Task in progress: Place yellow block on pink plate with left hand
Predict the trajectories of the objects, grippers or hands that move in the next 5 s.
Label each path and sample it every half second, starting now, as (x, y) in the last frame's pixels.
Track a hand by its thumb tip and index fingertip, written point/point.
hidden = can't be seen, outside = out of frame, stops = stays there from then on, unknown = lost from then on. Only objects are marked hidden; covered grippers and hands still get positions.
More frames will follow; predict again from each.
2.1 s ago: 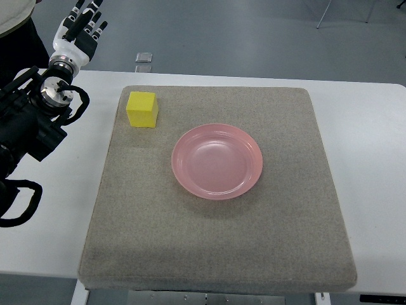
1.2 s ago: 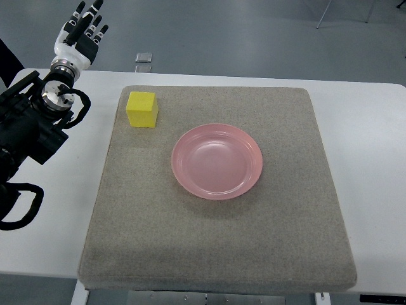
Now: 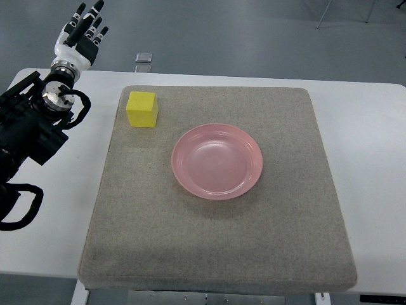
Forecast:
yellow block: (142, 109) (142, 109) (142, 109) (142, 109) (142, 109) (142, 109) (142, 109) (142, 109) (142, 109) (148, 101) (153, 94)
black and white robot hand: (102, 1)/(84, 4) (107, 5)/(88, 6) (143, 26)/(123, 8) (157, 63)/(152, 27) (139, 92)/(152, 56) (137, 111)/(162, 77) (144, 119)/(170, 87) (138, 118)/(164, 87) (136, 125)/(161, 94) (143, 114)/(165, 87) (149, 104)/(168, 81)

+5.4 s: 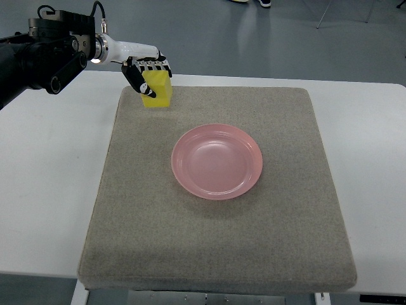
yellow block: (157, 88) (209, 115) (221, 143) (220, 149) (221, 153) stops
black and white robot hand: (155, 97)/(171, 76) (204, 123)/(227, 104) (214, 151)/(243, 137) (213, 158)/(241, 144) (208, 162)/(252, 138) (195, 133)/(237, 103) (138, 93)/(165, 55) (145, 66)/(148, 18) (141, 54)/(131, 25) (137, 41)/(116, 32) (141, 36)/(127, 26)

